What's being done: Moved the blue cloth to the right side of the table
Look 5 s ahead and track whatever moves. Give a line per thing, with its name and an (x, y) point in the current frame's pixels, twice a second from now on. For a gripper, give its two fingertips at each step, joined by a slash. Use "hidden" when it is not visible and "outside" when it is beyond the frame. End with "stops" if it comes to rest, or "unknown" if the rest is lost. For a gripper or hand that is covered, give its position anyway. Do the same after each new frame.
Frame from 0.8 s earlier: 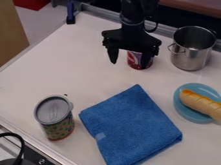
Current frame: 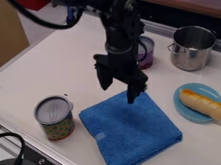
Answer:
blue folded cloth: (128, 126) (128, 126) (128, 126) (129, 127) (129, 120) (126, 106) (111, 100) (101, 86) (92, 81) (85, 77) (83, 77)
black robot gripper: (105, 90)/(131, 103) (113, 115)/(123, 123) (124, 128)/(127, 131) (126, 131)/(130, 134) (128, 126)/(132, 128) (126, 110)/(130, 112) (111, 104)/(115, 105) (101, 88)/(105, 89) (92, 82)/(96, 83) (84, 79)/(88, 79) (81, 75)/(88, 76)

